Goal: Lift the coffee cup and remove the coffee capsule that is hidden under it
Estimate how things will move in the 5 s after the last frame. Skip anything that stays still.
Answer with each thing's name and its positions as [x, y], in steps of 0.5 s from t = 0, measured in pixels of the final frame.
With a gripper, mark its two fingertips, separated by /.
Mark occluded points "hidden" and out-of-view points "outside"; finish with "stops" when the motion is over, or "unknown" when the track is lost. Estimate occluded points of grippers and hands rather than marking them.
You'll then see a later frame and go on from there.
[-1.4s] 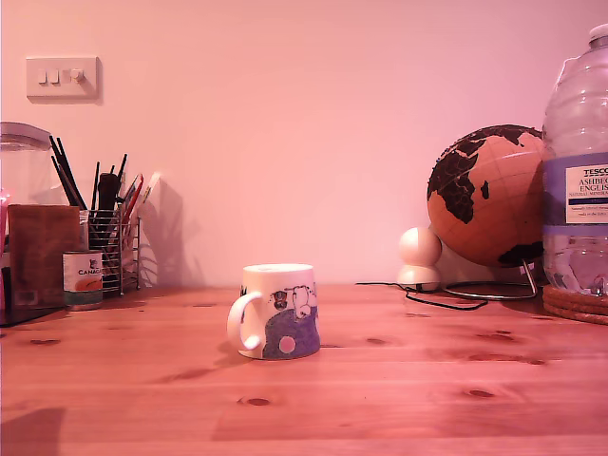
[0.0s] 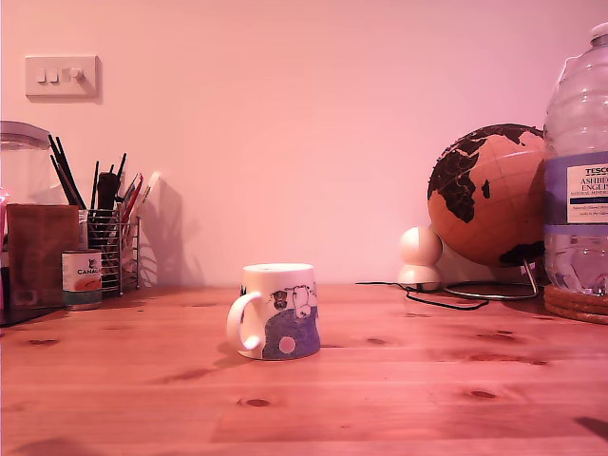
white and blue cartoon mug: [275, 312] [275, 312] [275, 312] [276, 311] [277, 311] [278, 310] [279, 310] [278, 310] [284, 296] [298, 277] [304, 241]
robot's left gripper: outside [126, 76]/[126, 75] [219, 138]/[245, 115] [232, 233]/[275, 224] [234, 303]/[276, 304] [243, 319]/[278, 321] [241, 310]/[276, 312] [246, 327]/[262, 328] [252, 322]/[258, 322] [273, 296]/[279, 295] [277, 270]/[283, 269]
robot's right gripper: outside [571, 67]/[572, 68] [526, 136]/[527, 136] [514, 155]/[515, 155] [499, 167]/[500, 167] [495, 160]/[496, 161] [481, 151]/[482, 151] [475, 146]/[476, 146] [477, 150]/[478, 150] [400, 218]/[412, 222] [382, 269]/[398, 272]

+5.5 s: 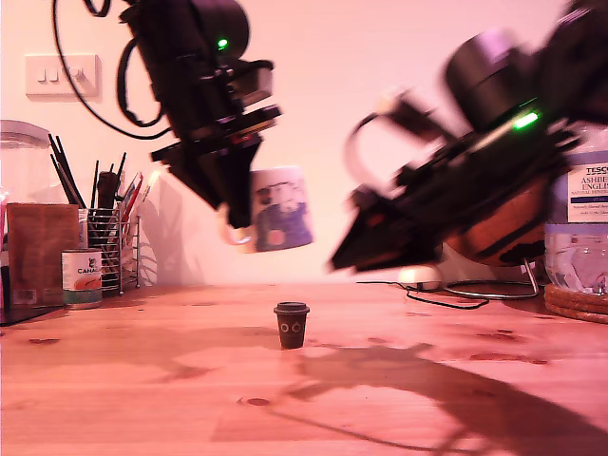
white and blue cartoon mug: [269, 210] [237, 211] [227, 209] [227, 207] [227, 206] [227, 205] [228, 205] [230, 204] [234, 200] stops
black coffee capsule: [292, 325] [292, 325] [289, 325] [285, 326] [290, 321] [307, 305] [352, 290] [439, 278] [475, 288] [479, 299] [483, 315]
robot's left gripper: [242, 227]/[247, 226] [199, 231]/[204, 231] [202, 227]/[207, 227] [203, 223]/[208, 222] [203, 223]/[208, 222] [203, 223]/[208, 222] [203, 222]/[209, 221] [204, 221]/[209, 220] [210, 218]/[215, 217] [214, 216]/[219, 215] [215, 215]/[220, 214]
robot's right gripper: [332, 266]/[352, 268] [285, 304]/[314, 304] [273, 313]/[301, 312] [269, 314]/[291, 313] [262, 313]/[285, 313] [261, 297]/[283, 298] [333, 262]/[354, 263] [413, 267]/[435, 268] [461, 286]/[484, 287] [461, 292]/[483, 293] [463, 304]/[486, 305]

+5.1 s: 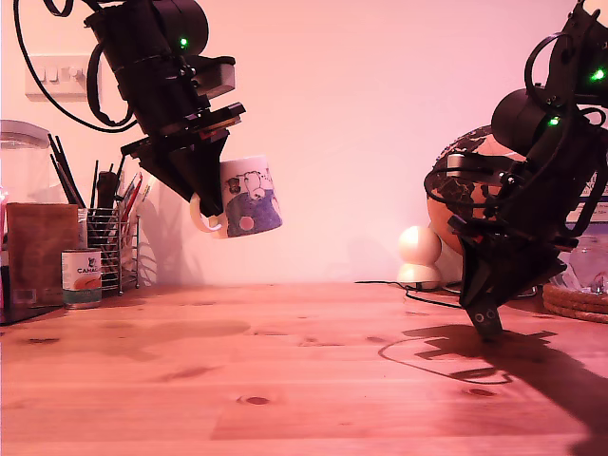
white and blue cartoon mug: [238, 198] [240, 197] [242, 196] [254, 191] [270, 192] [276, 230] [281, 268] [288, 300] [297, 307] stops
black coffee capsule: [485, 318] [492, 321] stops
robot's left gripper: [215, 215]/[220, 214] [215, 215]/[220, 214] [218, 215]/[223, 214] [229, 211]/[234, 209] [251, 212]/[256, 210] [274, 283]/[279, 282] [269, 308]/[274, 308] [260, 315]/[265, 315] [266, 317]/[278, 318] [253, 320]/[274, 321] [267, 199]/[278, 196]
robot's right gripper: [463, 311]/[486, 312] [463, 312]/[487, 313] [466, 315]/[496, 317] [460, 206]/[488, 210] [474, 52]/[475, 52] [455, 35]/[456, 36] [446, 30]/[447, 30] [446, 30]/[447, 30] [446, 30]/[447, 30] [441, 29]/[442, 29] [436, 34]/[437, 34]

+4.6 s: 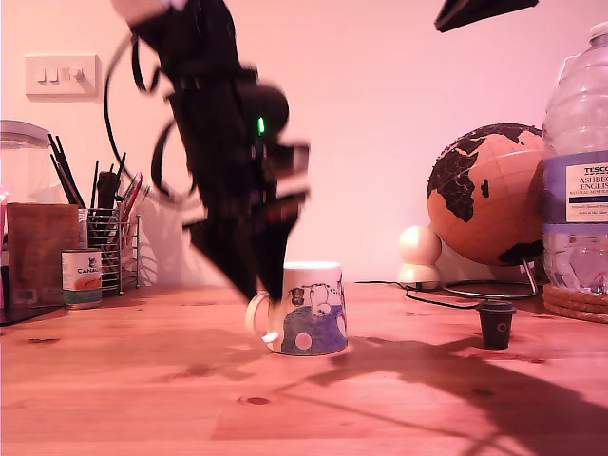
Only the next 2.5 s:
robot's left gripper: [259, 306]/[280, 306] [274, 179]/[280, 177] [301, 74]/[301, 74] [286, 62]/[286, 61] [209, 9]/[209, 9] outside
robot's right gripper: [436, 28]/[437, 28] [435, 37]/[436, 38] [418, 51]/[419, 51] [425, 101]/[426, 101] outside outside

